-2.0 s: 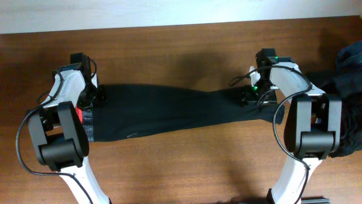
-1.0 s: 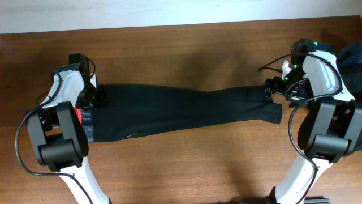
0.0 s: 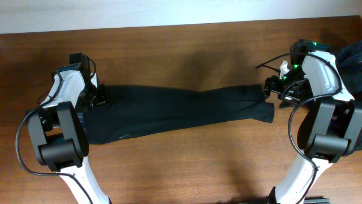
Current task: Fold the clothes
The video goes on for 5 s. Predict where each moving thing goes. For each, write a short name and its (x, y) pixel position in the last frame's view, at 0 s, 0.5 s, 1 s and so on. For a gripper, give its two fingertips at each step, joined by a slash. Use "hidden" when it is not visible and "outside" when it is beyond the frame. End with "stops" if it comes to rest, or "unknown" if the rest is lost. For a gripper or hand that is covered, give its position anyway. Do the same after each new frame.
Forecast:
robot's right gripper: (261, 100)/(279, 107) (259, 108)/(273, 113) (269, 102)/(269, 102) (269, 92)/(269, 92) (269, 92)/(273, 92) (265, 95)/(276, 96) (250, 93)/(260, 94) (247, 109)/(257, 109) (265, 95)/(278, 95) (259, 91)/(272, 92) (238, 102)/(249, 103)

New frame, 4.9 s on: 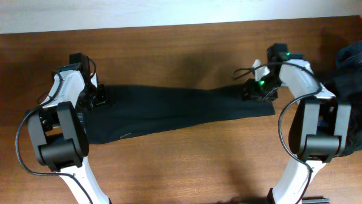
robot's right gripper: (242, 99)/(253, 100) (242, 103)/(255, 103) (257, 102)/(272, 103) (262, 94)/(280, 96) (259, 93)/(278, 95) (254, 99)/(275, 101) (247, 96)/(266, 97) (246, 98)/(258, 100) (253, 101)/(254, 101) (262, 99)/(262, 99) (265, 98)/(266, 98)

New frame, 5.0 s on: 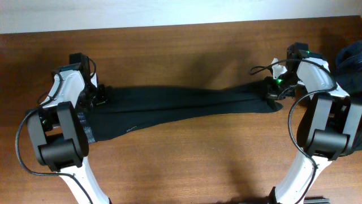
black leggings with red waistband: (166, 106) (167, 105) (168, 105) (169, 104) (178, 104) (189, 104) (182, 102) (167, 103) (160, 104) (155, 104) (150, 105)
robot's left gripper: (88, 110)/(112, 103) (88, 105)/(111, 97) (89, 87)/(108, 80) (101, 104)/(101, 104) (104, 103)/(104, 103) (111, 94)/(111, 94) (99, 88)/(99, 88) (72, 95)/(72, 95) stops
robot's right gripper: (265, 98)/(266, 98) (263, 99)/(264, 99) (265, 99)/(266, 99) (265, 98)/(266, 98) (276, 100)/(276, 100) (285, 96)/(286, 96) (252, 72)/(252, 72) (207, 76)/(207, 76) (172, 80)/(173, 80) (151, 86)/(152, 86) (132, 94)/(132, 94)

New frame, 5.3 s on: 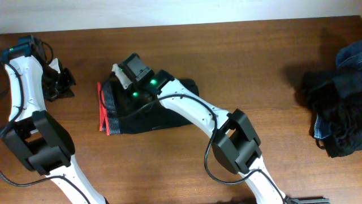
robot's left gripper: (74, 96)/(74, 96) (74, 96)/(74, 96) (74, 96)/(74, 96) (80, 80)/(80, 80) (111, 80)/(111, 80) (124, 100)/(124, 100) (109, 108)/(109, 108) (97, 94)/(98, 94) (95, 100)/(112, 96) (94, 98)/(119, 94) (98, 109)/(122, 105)
robot's right gripper: (119, 99)/(120, 98) (114, 108)/(127, 100) (112, 108)/(130, 98) (157, 90)/(175, 88) (172, 99)/(193, 95) (173, 100)/(194, 95) stops

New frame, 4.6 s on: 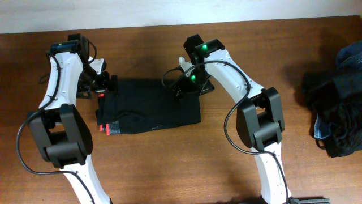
black leggings with red waistband: (148, 105) (148, 105) (148, 105) (143, 105) (144, 104) (152, 105) (158, 105) (160, 102) (154, 96) (150, 94) (159, 95)
robot's left gripper: (93, 98)/(118, 93) (99, 111)/(123, 107) (113, 110)/(113, 110) (105, 104)/(108, 104) (109, 99)/(112, 99) (125, 100)/(128, 100) (136, 100)/(140, 101) (135, 88)/(139, 88) (120, 83)/(123, 84) (123, 81)/(126, 82) (140, 78)/(143, 79)
robot's right gripper: (175, 100)/(196, 95) (175, 101)/(196, 96) (175, 101)/(195, 95) (175, 100)/(195, 94) (176, 99)/(197, 94) (189, 93)/(210, 90) (199, 89)/(220, 88) (194, 92)/(215, 90) (194, 94)/(215, 91) (212, 90)/(233, 89) (227, 95)/(248, 98)

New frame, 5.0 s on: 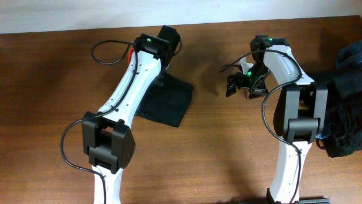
black leggings with red waistband: (159, 95) (163, 97) (167, 98) (169, 99) (168, 98) (168, 96) (167, 96) (167, 96) (167, 96) (169, 97) (171, 99)
robot's left gripper: (140, 78)/(143, 79) (149, 80)/(152, 81) (150, 80)/(153, 81) (159, 87)/(163, 89) (153, 77)/(174, 93) (162, 72)/(184, 88) (133, 63)/(153, 69) (146, 77)/(146, 77) (151, 78)/(151, 78) (162, 95)/(162, 95) (183, 109)/(183, 109)

